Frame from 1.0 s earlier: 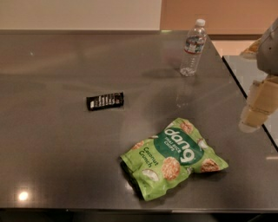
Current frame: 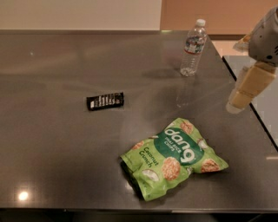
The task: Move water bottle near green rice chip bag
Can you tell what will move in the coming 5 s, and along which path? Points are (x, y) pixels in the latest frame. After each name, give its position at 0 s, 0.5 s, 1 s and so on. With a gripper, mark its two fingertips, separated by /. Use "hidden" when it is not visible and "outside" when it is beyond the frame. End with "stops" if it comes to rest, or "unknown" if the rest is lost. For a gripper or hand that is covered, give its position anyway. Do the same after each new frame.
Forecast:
robot gripper: (232, 110)/(235, 47) (221, 93)/(230, 39) (210, 77)/(226, 30) (203, 66)/(224, 25) (197, 57)/(222, 23) (192, 52)/(219, 23) (187, 49)/(214, 24) (188, 46)/(205, 29) (189, 42)/(195, 33) (189, 42)/(195, 34) (186, 45)/(192, 36)

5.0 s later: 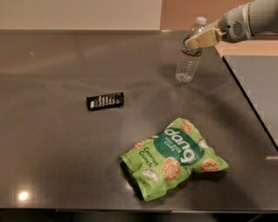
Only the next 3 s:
clear plastic water bottle: (191, 50) (189, 58) (184, 67) (177, 75) (171, 83) (171, 86) (171, 89)
robot gripper: (186, 45)/(192, 36) (184, 53)/(190, 43) (179, 62)/(186, 51) (173, 72)/(180, 58) (167, 81)/(174, 65) (167, 84)/(173, 68) (166, 88)/(173, 71)

